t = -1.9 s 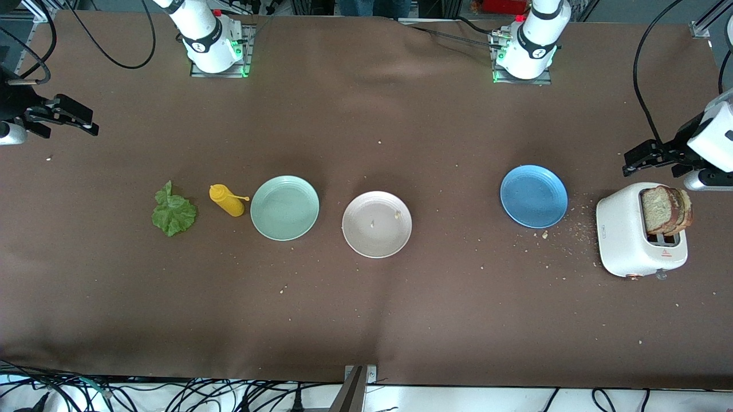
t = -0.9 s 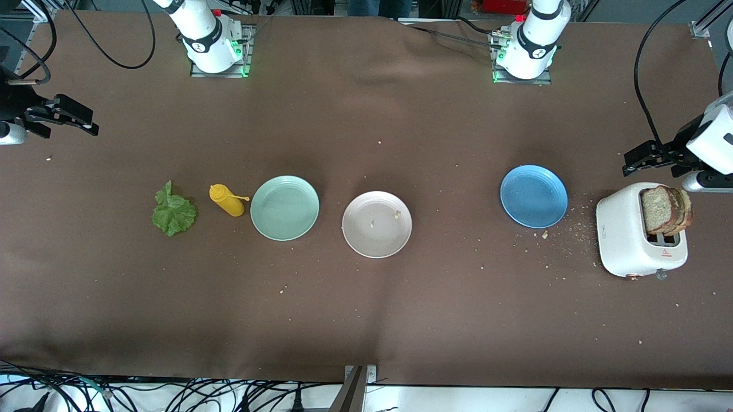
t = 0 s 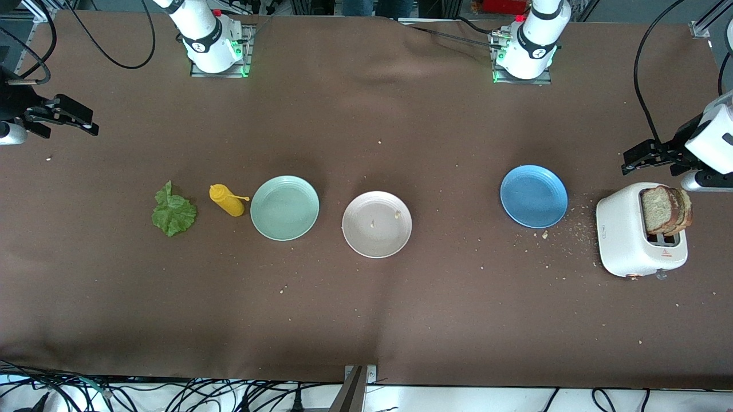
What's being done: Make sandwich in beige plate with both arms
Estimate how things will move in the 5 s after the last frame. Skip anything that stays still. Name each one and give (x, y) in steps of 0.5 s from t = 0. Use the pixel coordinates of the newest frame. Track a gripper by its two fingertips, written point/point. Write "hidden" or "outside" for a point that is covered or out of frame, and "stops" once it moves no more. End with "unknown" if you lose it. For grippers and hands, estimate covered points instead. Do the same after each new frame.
robot's left gripper: (625, 170)/(670, 171) (625, 170)/(670, 171) (624, 170)/(669, 171) (625, 170)/(669, 171) (623, 170)/(668, 172) (621, 171)/(666, 174) (621, 172)/(665, 174) (640, 182)/(683, 186) (653, 203)/(691, 205) (646, 210)/(682, 212) (650, 214)/(664, 214)
robot's right gripper: (51, 134)/(95, 132) (51, 134)/(95, 132) (51, 134)/(95, 132) (51, 134)/(95, 132) (50, 134)/(95, 132) (62, 128)/(104, 126) (73, 139)/(113, 131) (101, 166)/(129, 147) (139, 192)/(147, 163) (171, 201)/(169, 169) (195, 210)/(192, 178)

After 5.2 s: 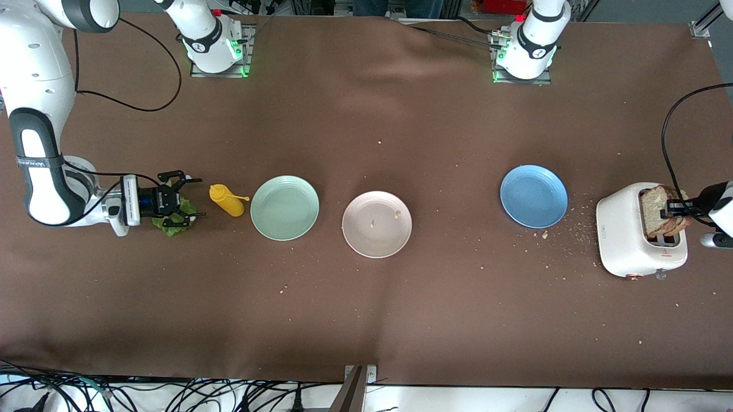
bread slice: (656, 211) (636, 210) (516, 211) (414, 213) (379, 217) (368, 221) (376, 224) stops
yellow mustard bottle: (227, 200) (227, 200) (224, 196) (218, 193) (201, 194) (210, 197) (227, 200) (253, 201) (281, 201) (294, 192) (305, 189)
robot's left gripper: (663, 214)/(668, 215) (648, 208)/(651, 209) (495, 207)/(497, 208) (417, 217)/(419, 217) (384, 220)/(386, 220) (370, 224)/(375, 224) (392, 236)/(414, 236) (471, 236)/(501, 236) (550, 230)/(585, 228) (590, 224)/(630, 223) (633, 195)/(677, 197)
robot's right gripper: (205, 212)/(202, 181) (226, 208)/(221, 178) (233, 200)/(230, 182) (219, 191)/(218, 185) (207, 193)/(206, 189) (216, 196)/(215, 192) (235, 200)/(234, 196) (258, 205)/(258, 201) (291, 206)/(292, 203) (310, 202)/(311, 199) (314, 202)/(316, 199)

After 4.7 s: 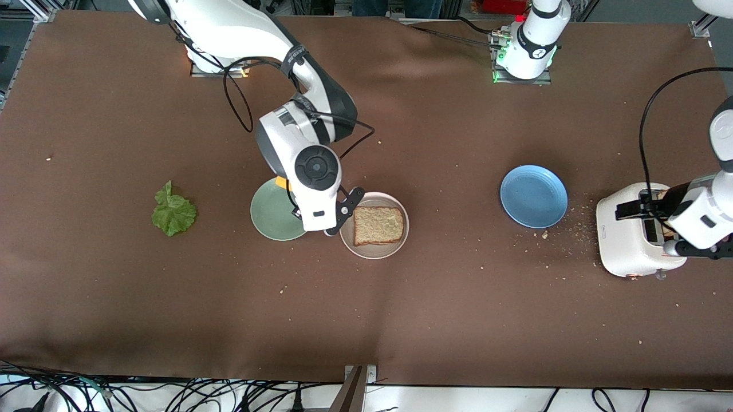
yellow mustard bottle: (298, 191) (309, 188) (303, 190) (299, 200) (260, 207) (235, 199) (228, 193) stops
robot's left gripper: (617, 215)/(659, 216) (627, 183)/(672, 186) (614, 169)/(661, 174) (613, 174)/(659, 179) (618, 175)/(664, 179) (618, 175)/(663, 179) (616, 176)/(661, 180) stops
robot's right gripper: (311, 202)/(313, 199) (320, 200)/(322, 197) (321, 201)/(323, 198) (300, 210)/(302, 207) (269, 211)/(270, 208) (246, 199)/(245, 196) (235, 189)/(234, 186) (230, 186)/(229, 183) (236, 188)/(234, 184) (225, 195)/(213, 171) (188, 194)/(178, 167)

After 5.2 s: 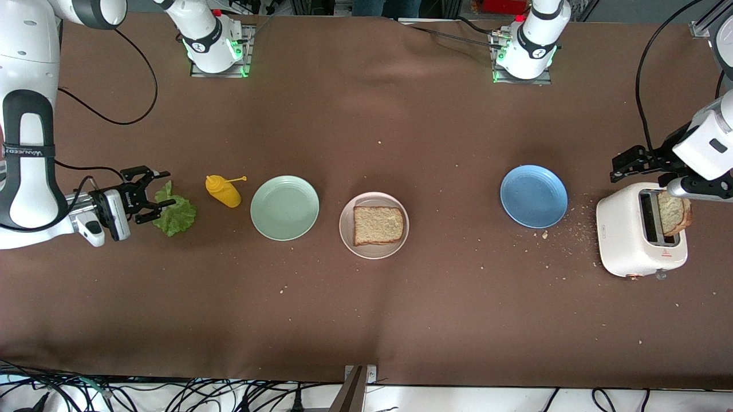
green lettuce leaf: (173, 212) (173, 212) (173, 212) (173, 212) (171, 216) (159, 210) (175, 178) (245, 182) (314, 221) (362, 232) (377, 222)
robot's right gripper: (175, 199)/(170, 173) (153, 217)/(164, 197) (137, 233)/(154, 212) (149, 226)/(162, 213) (159, 220)/(160, 219) (143, 210)/(144, 210) (162, 177)/(163, 176) (236, 179)/(237, 178) (306, 222)/(307, 222) (362, 231)/(362, 232) (369, 219)/(370, 219)

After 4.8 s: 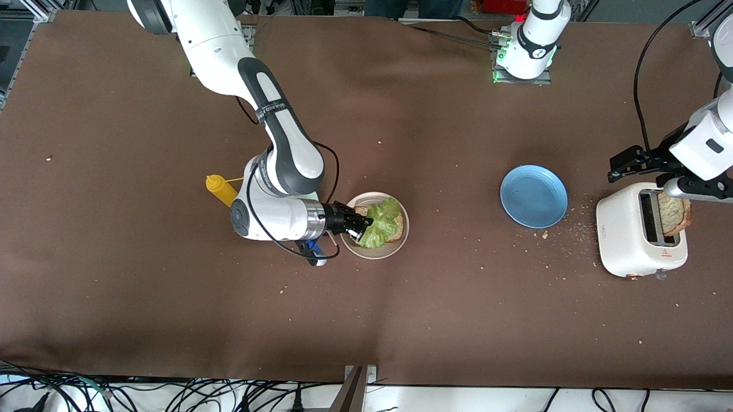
bread slice: (675, 212) (675, 212) (675, 212) (675, 212) (675, 212) (675, 212) (675, 212) (682, 216) (604, 214) (499, 214) (413, 215)
robot's left gripper: (611, 178)/(655, 182) (610, 179)/(654, 183) (612, 183)/(655, 186) (643, 195)/(684, 194) (666, 207)/(705, 208) (662, 215)/(697, 215) (672, 215)/(684, 215) (696, 220)/(702, 220) (628, 211)/(633, 212) (502, 212)/(506, 213) (414, 218)/(418, 218)
robot's right gripper: (370, 221)/(371, 222) (369, 211)/(375, 218) (343, 203)/(367, 220) (297, 205)/(327, 219) (229, 209)/(265, 213) (190, 211)/(226, 214) (127, 195)/(163, 199) (65, 153)/(103, 160) (56, 146)/(99, 151) stops

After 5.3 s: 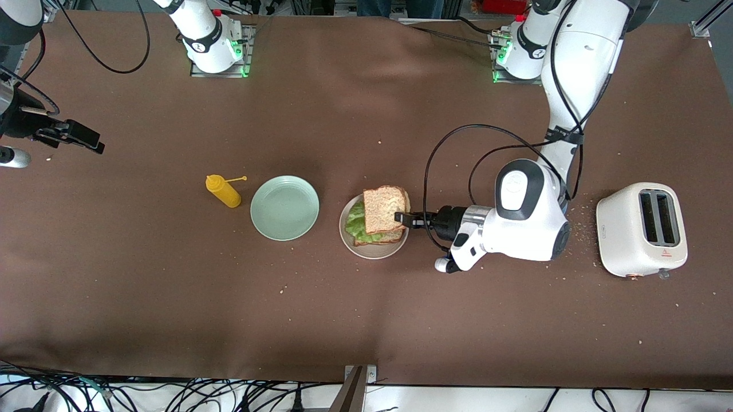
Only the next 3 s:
bread slice: (386, 209) (379, 212) (371, 215) stops
robot's left gripper: (394, 215)/(397, 215) (370, 217)/(374, 217) (373, 220)/(379, 221) (412, 244)/(435, 244) (513, 260)/(540, 260) (592, 238)/(628, 239) (611, 202)/(656, 205)

